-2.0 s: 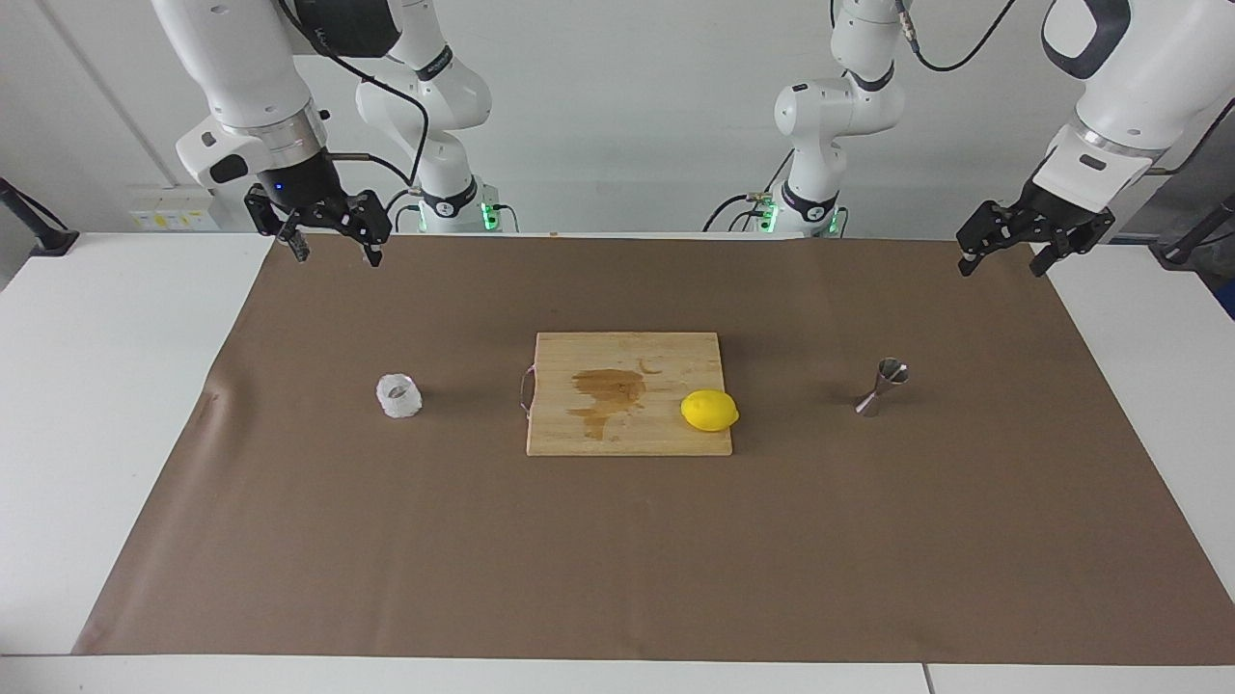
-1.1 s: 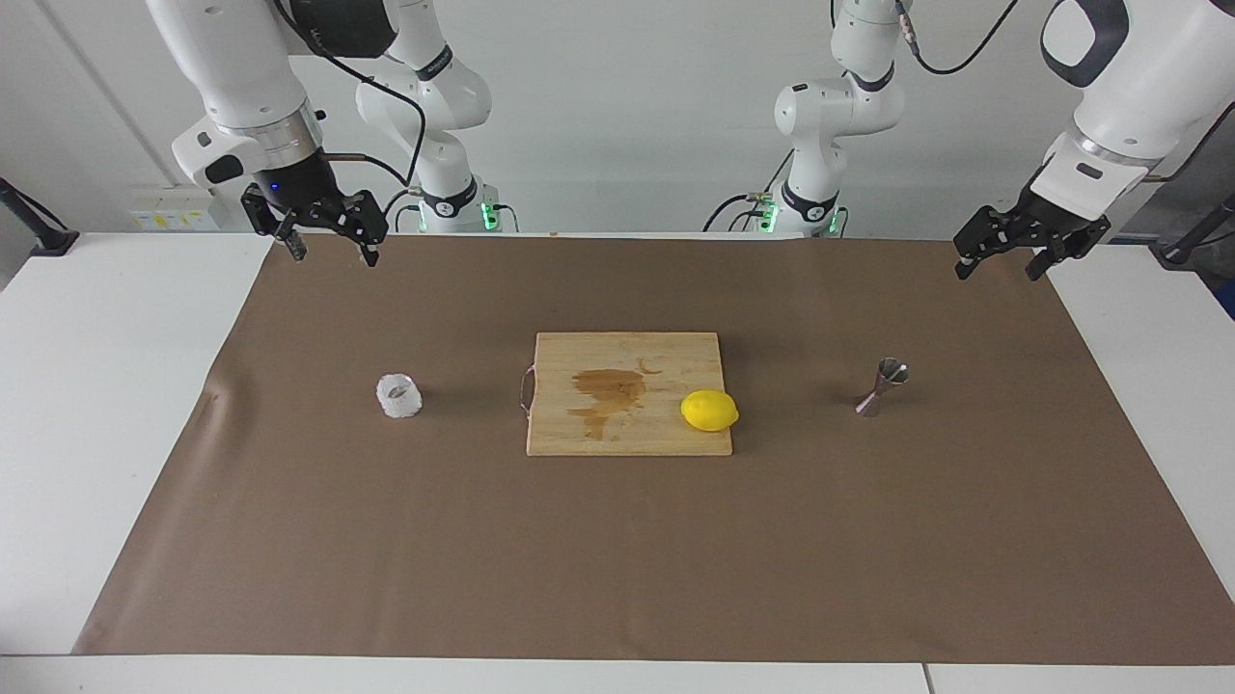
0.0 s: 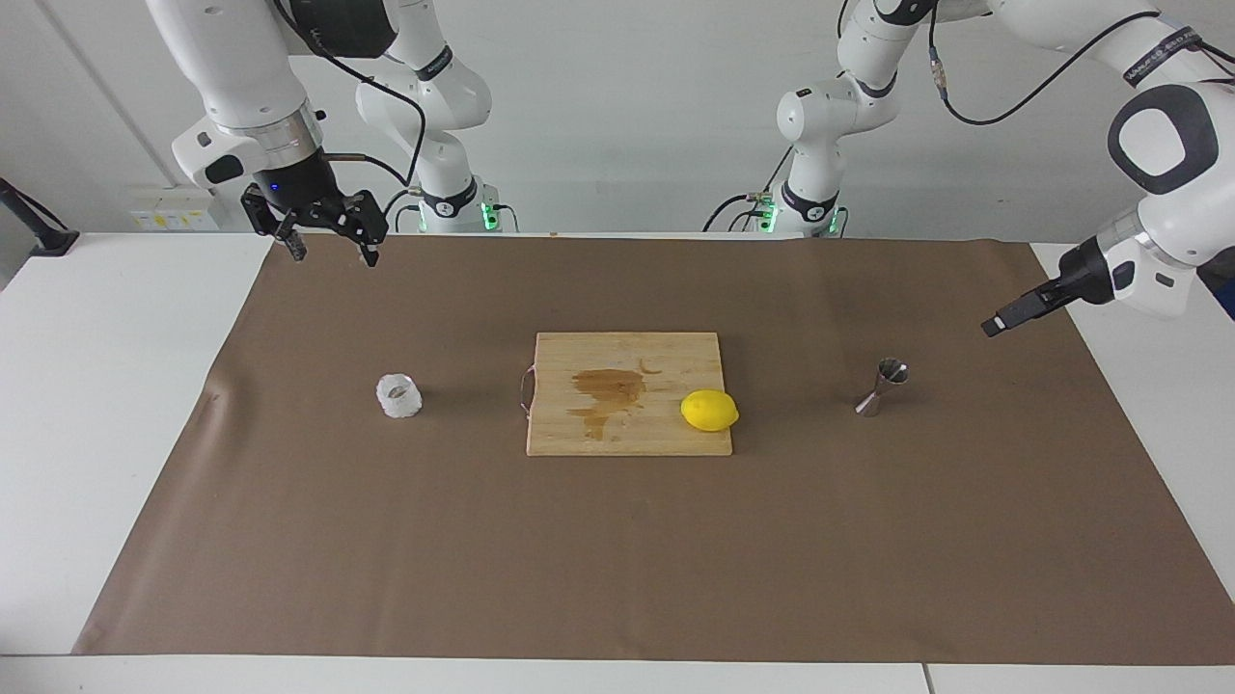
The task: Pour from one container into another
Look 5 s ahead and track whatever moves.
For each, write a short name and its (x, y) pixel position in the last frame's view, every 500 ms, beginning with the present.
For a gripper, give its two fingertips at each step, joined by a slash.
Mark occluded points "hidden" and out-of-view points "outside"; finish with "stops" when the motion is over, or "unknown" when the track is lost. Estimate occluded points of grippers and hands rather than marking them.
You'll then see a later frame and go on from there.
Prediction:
robot's left gripper: (991, 331)/(1028, 313) (958, 368)/(975, 335) (931, 381)/(937, 346) (912, 404)/(913, 365) (895, 408)/(897, 366) (895, 406)/(895, 362) (894, 403)/(893, 358) (894, 402)/(893, 357) (892, 399)/(892, 359) stops

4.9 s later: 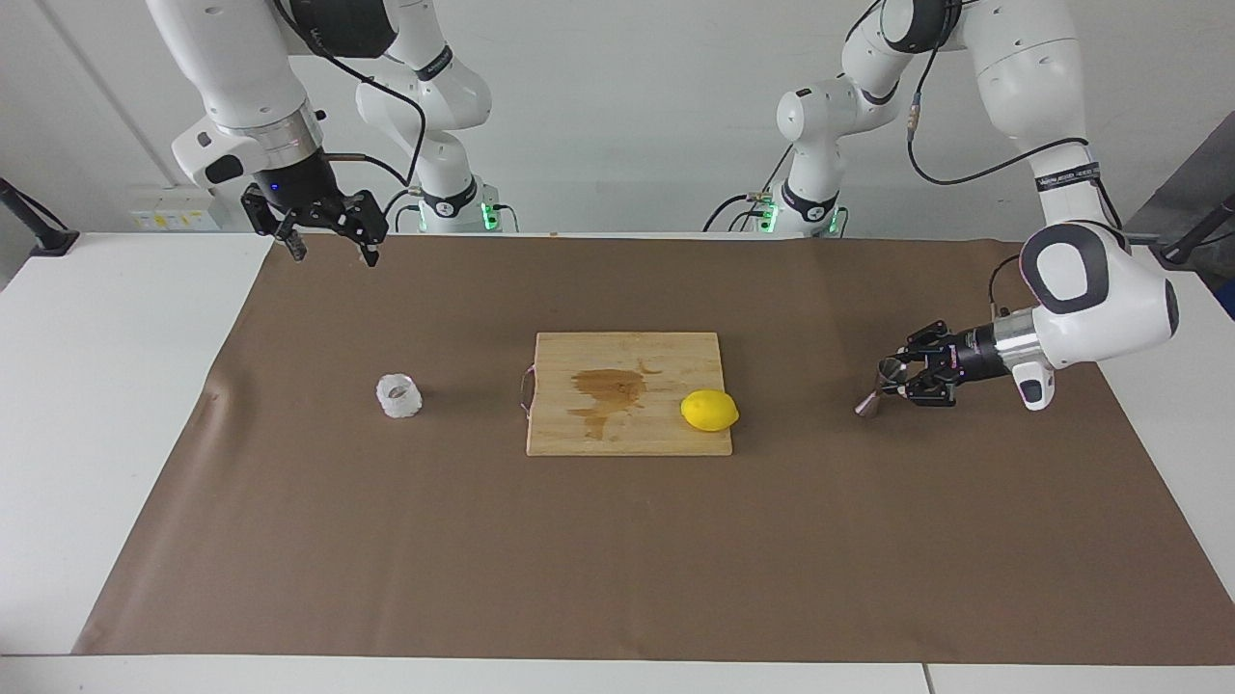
metal jigger: (882, 386) (886, 386) (847, 373) (750, 370) (652, 371) (605, 372) stops
robot's left gripper: (888, 391)/(888, 367) (892, 390)/(892, 366) (859, 380)/(860, 353) (757, 373)/(760, 345) (643, 368)/(648, 341) (598, 377)/(604, 352) (590, 371)/(597, 346) (594, 383)/(606, 339) (636, 385)/(656, 341) (725, 384)/(744, 338) (826, 357)/(856, 317)
robot's right gripper: (304, 256)/(371, 261) (304, 256)/(371, 261) (304, 256)/(371, 261) (304, 256)/(371, 261) (304, 256)/(371, 261) (304, 256)/(371, 261) (304, 256)/(371, 261) (308, 256)/(375, 261) (312, 269)/(381, 265) (323, 304)/(386, 281) (331, 348)/(379, 309)

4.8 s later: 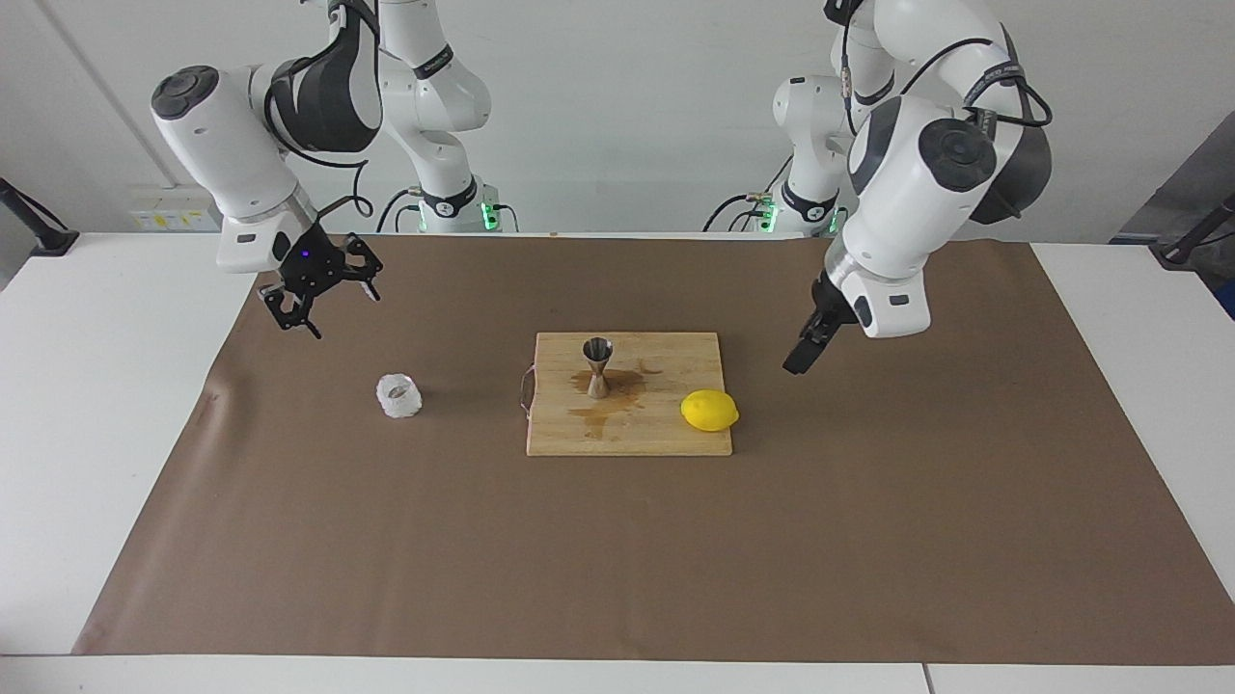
robot's left gripper: (796, 366)/(822, 323) (890, 345)/(927, 311) (944, 328)/(992, 307) (955, 304)/(1012, 294) (946, 308)/(1006, 301) (941, 319)/(1006, 319) (948, 323)/(1014, 323) (953, 325)/(1020, 325) (955, 325)/(1020, 324) (958, 319)/(1024, 318) (963, 303)/(1028, 301)
robot's right gripper: (321, 334)/(374, 300) (345, 379)/(380, 335) (366, 396)/(389, 352) (381, 409)/(398, 366) (389, 413)/(405, 369) (395, 415)/(412, 372) (400, 417)/(415, 374) (402, 416)/(415, 378) (410, 409)/(417, 388) (404, 411)/(413, 389) (413, 401)/(425, 378)

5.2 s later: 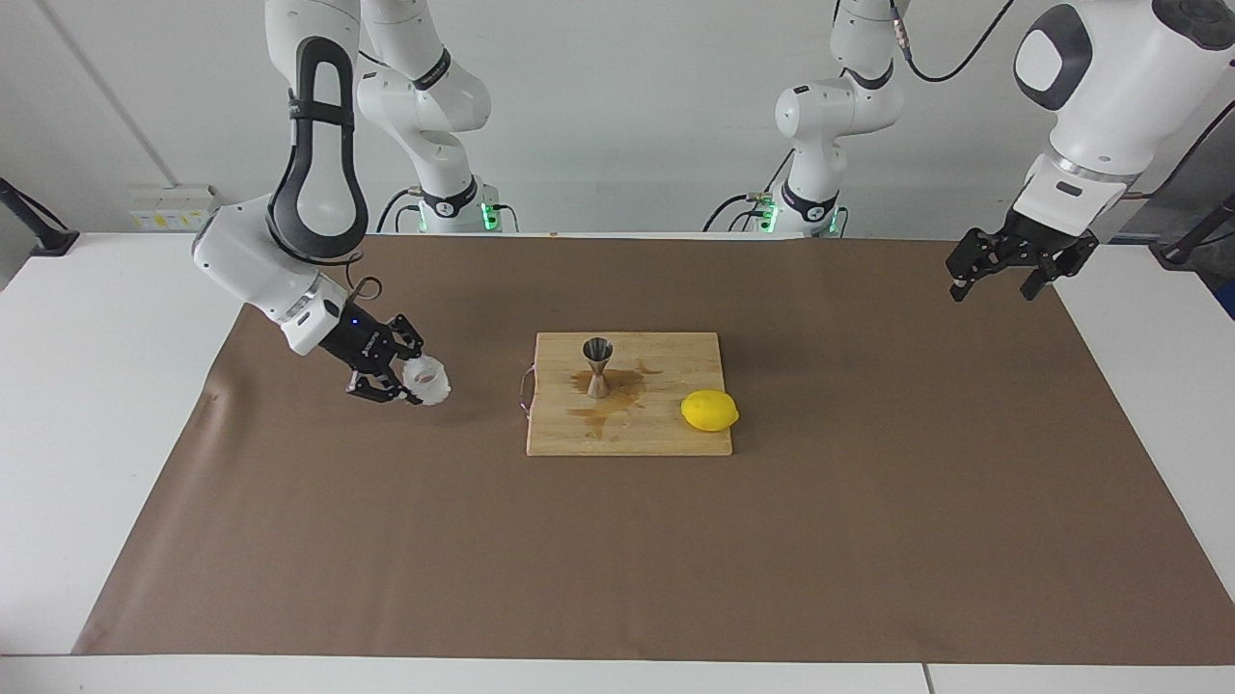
small translucent white cup: (425, 382) (469, 381) (518, 378) (548, 368) (552, 361) (561, 359) (566, 359) stops
robot's right gripper: (423, 401)/(436, 378) (464, 404)/(477, 380) (511, 398)/(523, 375) (538, 388)/(548, 367) (536, 382)/(546, 362) (543, 379)/(555, 359) (546, 376)/(558, 360) (547, 376)/(557, 361) (549, 374)/(556, 360) stops

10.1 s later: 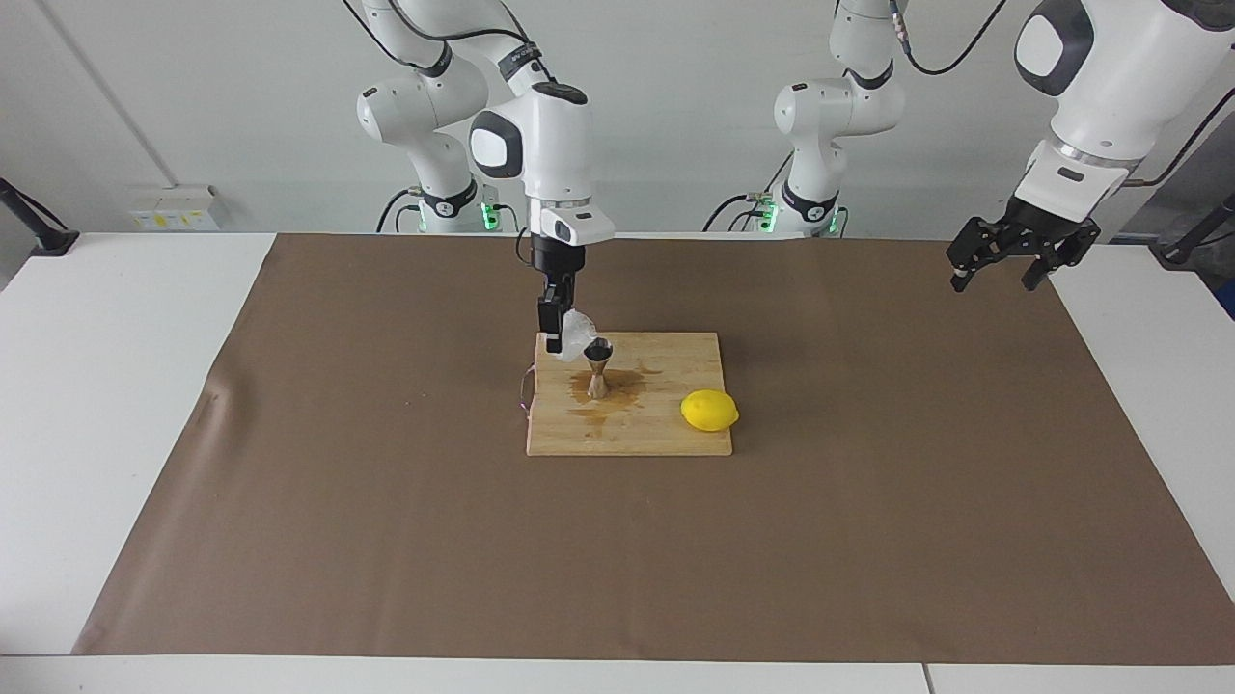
small translucent white cup: (573, 335) (528, 347) (468, 362) (412, 376) (398, 385) (400, 390) stops
robot's right gripper: (555, 352)/(561, 339) (512, 364)/(522, 346) (459, 382)/(468, 360) (399, 395)/(414, 373) (390, 404)/(408, 383) (391, 408)/(408, 389) (393, 410)/(411, 390) (394, 412)/(418, 384) (357, 412)/(396, 376) (323, 407)/(372, 372) (302, 397)/(365, 369)

